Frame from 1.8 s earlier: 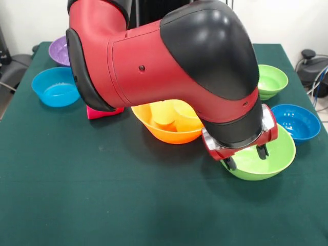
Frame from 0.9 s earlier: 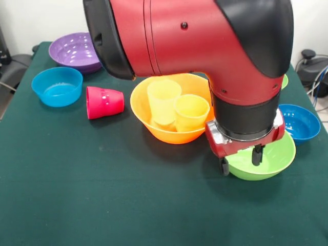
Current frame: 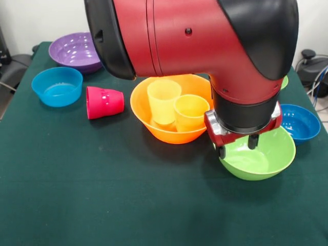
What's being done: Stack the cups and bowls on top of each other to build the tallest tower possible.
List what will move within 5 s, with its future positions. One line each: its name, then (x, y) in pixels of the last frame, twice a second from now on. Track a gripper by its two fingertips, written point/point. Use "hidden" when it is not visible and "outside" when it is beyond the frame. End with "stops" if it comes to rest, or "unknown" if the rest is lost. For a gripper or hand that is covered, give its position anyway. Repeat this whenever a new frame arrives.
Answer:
large green bowl: (255, 148) (255, 148) (255, 148) (256, 145) (259, 145) (261, 148) (262, 149) (264, 149) (268, 150) (270, 154) (269, 157)
robot gripper: (222, 158)/(252, 148) (219, 160)/(248, 150) (216, 169)/(244, 160) (213, 180)/(241, 172) (209, 179)/(237, 170) (209, 165)/(236, 156) (215, 156)/(241, 147) (217, 152)/(244, 143) (223, 146)/(250, 137) (226, 154)/(254, 143) (226, 166)/(255, 155)

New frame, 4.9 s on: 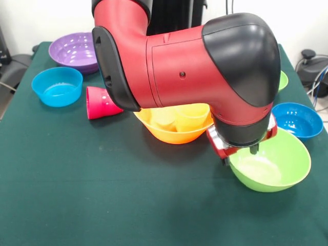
robot gripper: (226, 165)/(255, 154) (227, 173)/(255, 162) (229, 173)/(253, 164) (234, 175)/(249, 169) (239, 176)/(246, 173) (239, 169)/(246, 167) (239, 159)/(247, 156) (240, 150)/(248, 147) (239, 147)/(248, 144) (232, 151)/(253, 142) (226, 154)/(257, 141)

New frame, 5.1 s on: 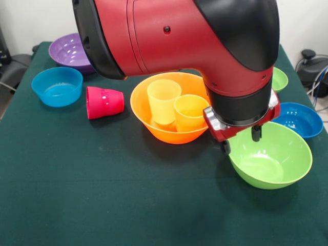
large green bowl: (270, 155) (270, 155) (270, 155) (270, 155) (270, 155) (270, 155) (270, 156) (270, 158) (270, 163) (274, 164) (281, 156)
robot gripper: (226, 154)/(257, 141) (223, 159)/(253, 147) (220, 167)/(250, 156) (218, 174)/(247, 163) (218, 175)/(246, 164) (220, 175)/(244, 165) (225, 172)/(239, 167) (228, 171)/(237, 168) (229, 170)/(238, 167) (231, 163)/(241, 160) (237, 151)/(248, 148)

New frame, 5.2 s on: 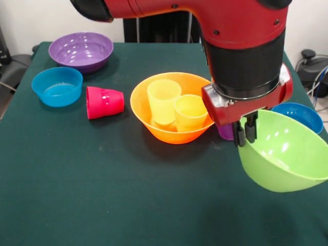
large green bowl: (285, 151) (281, 128) (265, 98) (271, 76) (286, 63) (286, 58) (279, 49) (279, 47) (261, 55) (234, 64) (222, 62)
robot gripper: (240, 146)/(252, 142) (235, 125)/(246, 121) (221, 97)/(231, 93) (226, 76)/(236, 71) (241, 60)/(252, 55) (240, 57)/(250, 51) (231, 53)/(241, 47) (232, 54)/(241, 47) (216, 63)/(225, 56) (190, 71)/(199, 65) (177, 69)/(186, 63)

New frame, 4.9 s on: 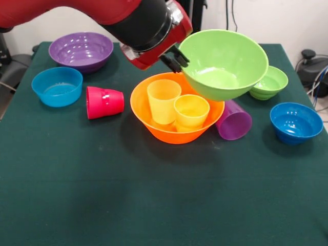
large green bowl: (223, 65) (216, 53) (209, 43) (199, 47) (194, 50) (195, 52) (195, 57) (195, 59) (190, 61) (183, 67) (181, 70)
robot gripper: (178, 72)/(187, 66) (172, 60)/(180, 53) (166, 49)/(174, 43) (157, 52)/(166, 45) (152, 53)/(160, 47) (154, 56)/(162, 50) (155, 62)/(163, 57) (156, 66)/(163, 60) (151, 69)/(159, 63) (141, 73)/(150, 67) (139, 76)/(148, 70)

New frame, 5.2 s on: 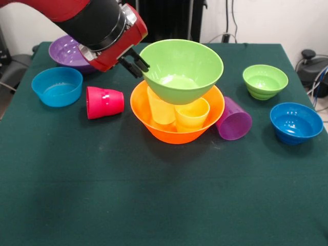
large green bowl: (181, 71) (186, 76) (186, 80) (185, 81) (181, 80) (177, 77) (177, 74) (176, 77) (174, 79) (172, 78) (175, 79)
robot gripper: (139, 77)/(148, 71) (147, 84)/(155, 77) (149, 89)/(157, 83) (148, 90)/(155, 84) (144, 90)/(151, 84) (140, 91)/(147, 85) (141, 93)/(148, 86) (140, 92)/(147, 86) (136, 91)/(144, 85) (134, 86)/(142, 79) (138, 87)/(146, 80)

